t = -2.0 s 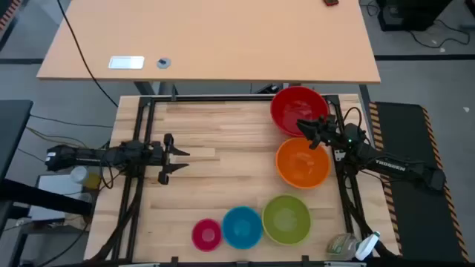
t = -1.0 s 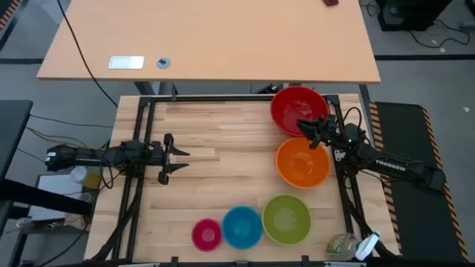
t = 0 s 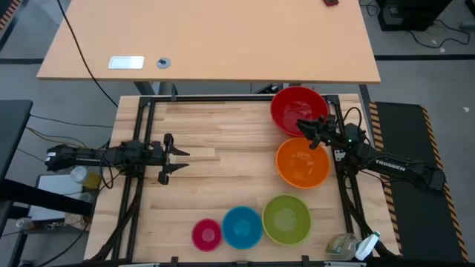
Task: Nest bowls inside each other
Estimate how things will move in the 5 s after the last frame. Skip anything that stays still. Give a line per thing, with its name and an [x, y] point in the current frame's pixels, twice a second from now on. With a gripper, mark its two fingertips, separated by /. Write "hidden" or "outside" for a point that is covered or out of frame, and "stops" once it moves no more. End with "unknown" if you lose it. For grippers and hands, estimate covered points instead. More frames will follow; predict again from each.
orange bowl: [303, 162] [303, 162] [303, 162] [303, 162] [303, 162] [303, 162] [303, 162] [303, 162] [299, 163] [295, 164] [285, 160]
robot's left gripper: [190, 156]/[189, 165] [188, 153]/[186, 161] [183, 148]/[181, 157] [178, 131]/[178, 140] [182, 124]/[182, 132] [186, 115]/[189, 121] [199, 123]/[203, 128] [198, 118]/[202, 122] stops
robot's right gripper: [296, 123]/[297, 119] [296, 123]/[297, 119] [300, 121]/[300, 117] [296, 119]/[296, 114] [286, 93]/[288, 89] [284, 106]/[287, 102] [313, 137]/[318, 133] [317, 148]/[324, 144] [318, 151]/[322, 149] [316, 154]/[317, 154] [304, 148]/[304, 148]

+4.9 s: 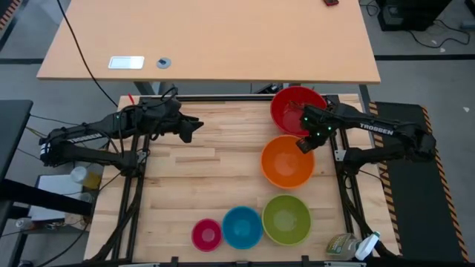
orange bowl: [287, 162] [277, 155] [264, 134] [277, 126] [289, 118] [302, 111] stops
robot's left gripper: [199, 119]/[203, 122] [199, 119]/[203, 122] [199, 119]/[203, 122] [200, 116]/[204, 120] [200, 116]/[204, 120] [200, 116]/[204, 120] [200, 116]/[204, 120] [201, 117]/[204, 121] [205, 121]/[209, 126] [212, 136]/[216, 142] [209, 148]/[212, 155]
robot's right gripper: [306, 149]/[307, 149] [296, 144]/[297, 144] [286, 129]/[287, 129] [311, 107]/[311, 107] [327, 110]/[328, 110] [323, 111]/[325, 111] [319, 116]/[327, 116] [305, 116]/[312, 114] [289, 153]/[291, 144] [288, 193]/[287, 182] [287, 204]/[286, 193]

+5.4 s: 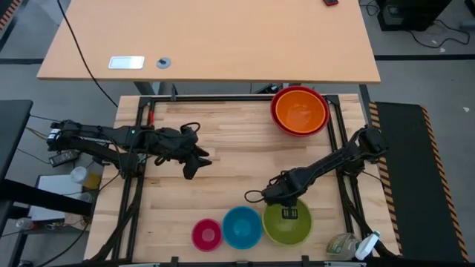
green bowl: [287, 220] [284, 176] [287, 134] [296, 106] [298, 109] stops
robot's left gripper: [209, 155]/[211, 162] [209, 154]/[211, 161] [215, 138]/[218, 146] [213, 135]/[217, 141] [214, 139]/[217, 146] [214, 140]/[217, 146] [214, 140]/[217, 146] [215, 142]/[217, 149] [214, 147]/[216, 154] [205, 172]/[205, 181] [199, 185]/[198, 195]
robot's right gripper: [286, 201]/[286, 198] [289, 172]/[289, 171] [301, 116]/[301, 115] [312, 102]/[313, 102] [311, 107]/[315, 106] [311, 112]/[320, 110] [313, 122]/[321, 119] [315, 127]/[324, 125] [291, 137]/[297, 133] [260, 186]/[263, 179] [247, 217]/[249, 206]

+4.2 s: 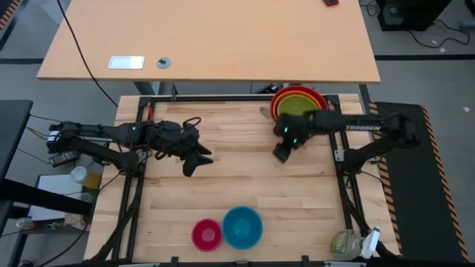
blue bowl: [242, 227] [242, 227] [242, 226] [246, 218] [262, 179] [278, 139] [286, 121] [290, 117] [293, 114] stops
robot's left gripper: [211, 153]/[213, 161] [199, 181]/[198, 190] [199, 185]/[198, 195] [199, 185]/[198, 194] [202, 176]/[202, 185] [208, 161]/[208, 169] [215, 141]/[217, 148] [215, 138]/[217, 144] [215, 139]/[217, 145] [209, 157]/[211, 163] [201, 196]/[203, 204]
robot's right gripper: [276, 154]/[281, 148] [254, 206]/[257, 198] [247, 217]/[247, 206] [250, 211]/[250, 208] [257, 184]/[257, 184] [279, 136]/[279, 135] [308, 104]/[309, 104] [308, 114]/[309, 114] [303, 119]/[309, 119] [294, 112]/[303, 111] [274, 134]/[281, 128]

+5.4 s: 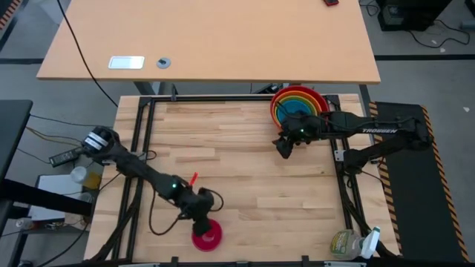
small pink bowl: [207, 234] [209, 234] [215, 231] [220, 229] [226, 221] [234, 197] [242, 173] [246, 164] stops
robot's left gripper: [204, 219]/[207, 226] [204, 223]/[208, 228] [205, 224]/[209, 229] [206, 225]/[210, 229] [222, 209]/[222, 209] [237, 162]/[237, 162] [236, 159]/[236, 159] [236, 160]/[236, 160] [233, 160]/[238, 162] [230, 159]/[237, 162] [221, 159]/[227, 164]
robot's right gripper: [273, 142]/[278, 135] [272, 144]/[277, 136] [272, 144]/[277, 136] [271, 143]/[276, 135] [270, 159]/[273, 149] [264, 155]/[270, 147] [259, 157]/[265, 151] [254, 161]/[260, 156] [254, 161]/[259, 156] [250, 160]/[256, 155] [250, 161]/[255, 156]

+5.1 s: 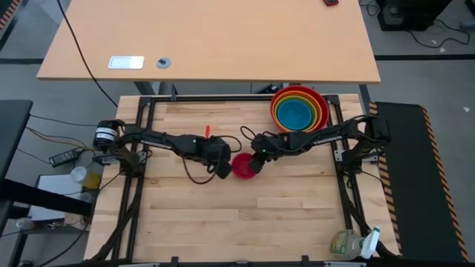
small pink bowl: [244, 166] [244, 166] [250, 171] [270, 122] [286, 108] [290, 112] stops
robot's left gripper: [218, 157]/[223, 162] [207, 154]/[212, 160] [204, 143]/[209, 149] [208, 142]/[213, 148] [209, 141]/[213, 148] [201, 140]/[204, 146] [194, 143]/[197, 148] [190, 143]/[192, 147] [183, 139]/[183, 141] stops
robot's right gripper: [250, 160]/[255, 155] [250, 163]/[254, 157] [252, 163]/[252, 162] [271, 118]/[271, 117] [295, 105]/[295, 105] [296, 109]/[300, 109] [296, 109]/[304, 108] [285, 109]/[292, 108] [290, 114]/[294, 113] [293, 125]/[295, 125] [292, 130]/[293, 130]

